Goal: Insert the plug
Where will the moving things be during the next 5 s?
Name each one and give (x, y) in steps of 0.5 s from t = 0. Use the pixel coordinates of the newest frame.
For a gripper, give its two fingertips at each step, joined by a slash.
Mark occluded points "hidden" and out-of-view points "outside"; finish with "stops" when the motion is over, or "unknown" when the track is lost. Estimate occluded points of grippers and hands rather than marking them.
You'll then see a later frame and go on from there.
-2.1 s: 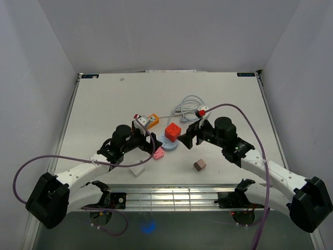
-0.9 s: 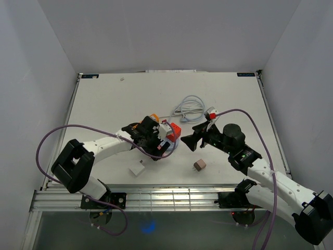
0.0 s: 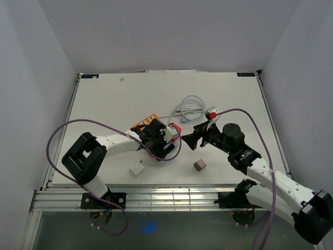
pink plug adapter: (158, 154) (158, 153) (161, 144) (165, 140) (166, 140) (166, 139) (166, 139) (168, 134) (167, 135) stops
robot's left gripper: (156, 146)/(164, 157) (158, 146)/(165, 156) (158, 135)/(166, 146) (163, 131)/(171, 142) (165, 130)/(172, 142) (166, 130)/(172, 143) (164, 127)/(172, 142) (146, 120)/(162, 128) (134, 120)/(148, 120) (137, 125)/(151, 124) (139, 128)/(153, 127)
robot's right gripper: (182, 136)/(193, 127) (183, 133)/(195, 125) (178, 134)/(189, 126) (167, 133)/(174, 129) (165, 140)/(171, 137) (163, 139)/(167, 137) (163, 136)/(165, 135) (166, 134)/(168, 133) (166, 136)/(168, 135) stops

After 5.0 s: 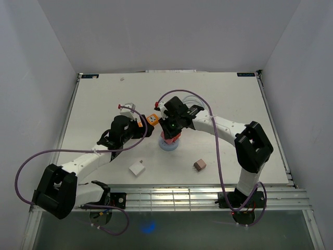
pink plug adapter: (168, 137) (168, 139) (168, 139) (167, 138) (167, 137) (167, 136) (172, 136) (174, 135) stops
round blue socket: (169, 142) (169, 142) (169, 142) (169, 140) (169, 140) (169, 139) (173, 139) (175, 138) stops
red cube adapter: (173, 132) (173, 132) (173, 131) (173, 131) (174, 130) (174, 130) (177, 128) (179, 127) stops
robot's left gripper: (139, 128)/(153, 127) (139, 128)/(153, 128) (139, 128)/(153, 128) (140, 129)/(153, 129) (140, 129)/(153, 128) (140, 129)/(153, 128) (140, 128)/(153, 128) (140, 128)/(153, 127) (140, 128)/(153, 127) (135, 129)/(148, 126) (131, 130)/(145, 126)
robot's right gripper: (166, 138)/(168, 136) (165, 139)/(167, 138) (165, 139)/(168, 137) (165, 138)/(168, 136) (165, 137)/(167, 135) (165, 137)/(167, 135) (167, 138)/(172, 135) (166, 137)/(174, 131) (164, 133)/(176, 124) (176, 141)/(190, 131) (192, 162)/(207, 154)

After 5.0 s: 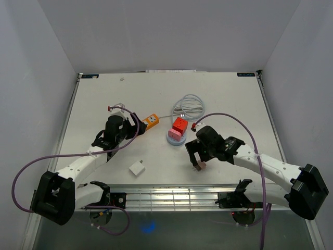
brown charger plug: (199, 165) (199, 165) (199, 165) (198, 165) (185, 151) hidden hidden hidden hidden (169, 144) (169, 146)
robot's left gripper: (132, 129)/(145, 125) (131, 131)/(145, 127) (132, 131)/(145, 128) (135, 133)/(148, 129) (152, 136)/(163, 132) (162, 136)/(171, 130) (167, 134)/(171, 131) (171, 136)/(174, 134) (167, 134)/(170, 135) (169, 138)/(171, 141) (170, 141)/(171, 145)
robot's right gripper: (191, 160)/(207, 153) (194, 163)/(206, 158) (193, 165)/(204, 160) (193, 166)/(201, 162) (180, 149)/(188, 144) (169, 138)/(176, 133) (165, 137)/(172, 131) (164, 140)/(175, 130) (169, 138)/(179, 127) (173, 141)/(177, 132) (172, 146)/(173, 138)

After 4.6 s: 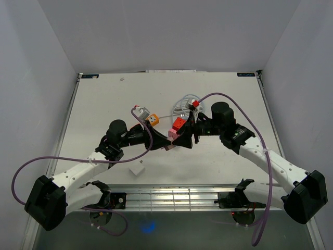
brown charger plug: (169, 145) (169, 146) (169, 148) (168, 145) (168, 142) (166, 134) (165, 127) (164, 119) (167, 121) (167, 127) (169, 129)
orange power strip: (145, 125) (145, 125) (145, 125) (145, 125) (145, 125) (147, 128) (150, 132) (153, 135) (160, 141) (164, 143) (164, 143)
robot's left gripper: (169, 139)/(171, 142) (170, 141)/(171, 145) (170, 142)/(171, 145) (171, 142)/(172, 145) (159, 128)/(166, 132) (135, 120)/(147, 114) (131, 124)/(141, 116) (143, 136)/(150, 130) (156, 144)/(163, 140) (156, 143)/(164, 139) (145, 138)/(154, 133)
robot's right gripper: (172, 142)/(176, 133) (172, 147)/(173, 138) (171, 147)/(172, 141) (171, 147)/(171, 144) (170, 144)/(171, 141) (164, 127)/(168, 125) (164, 121)/(168, 118) (164, 120)/(168, 118) (165, 117)/(170, 116) (166, 128)/(171, 127) (166, 129)/(172, 129)

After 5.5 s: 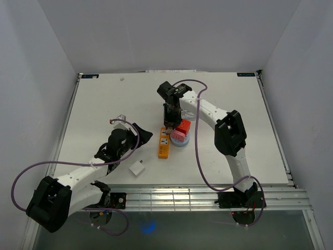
robot's left gripper: (142, 138)/(152, 133) (142, 138)/(151, 134) (142, 139)/(151, 135) (142, 140)/(151, 135) (142, 140)/(151, 135) (142, 140)/(151, 135) (141, 140)/(151, 135) (141, 139)/(151, 135) (139, 139)/(150, 134) (138, 138)/(149, 133) (132, 139)/(146, 135)
robot's right gripper: (167, 129)/(172, 129) (167, 129)/(172, 129) (166, 131)/(171, 131) (166, 131)/(171, 131) (166, 131)/(171, 131) (166, 132)/(171, 132) (165, 133)/(170, 132) (165, 132)/(170, 132) (164, 127)/(169, 128) (158, 118)/(172, 119) (169, 120)/(185, 118)

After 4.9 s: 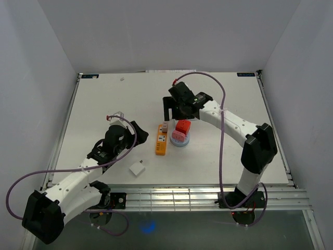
robot's left gripper: (134, 138)/(147, 133) (129, 136)/(145, 133) (136, 134)/(150, 142) (131, 141)/(143, 152) (135, 155)/(143, 169) (132, 157)/(141, 171) (133, 161)/(141, 174) (134, 161)/(139, 170) (141, 140)/(148, 150) (144, 139)/(150, 149) (148, 139)/(153, 149)
robot's right gripper: (166, 118)/(182, 117) (179, 125)/(195, 121) (181, 127)/(196, 124) (179, 126)/(193, 123) (177, 128)/(192, 125) (177, 128)/(192, 125) (178, 128)/(192, 125) (178, 128)/(192, 125) (165, 134)/(175, 129) (156, 143)/(164, 138) (149, 144)/(157, 141)

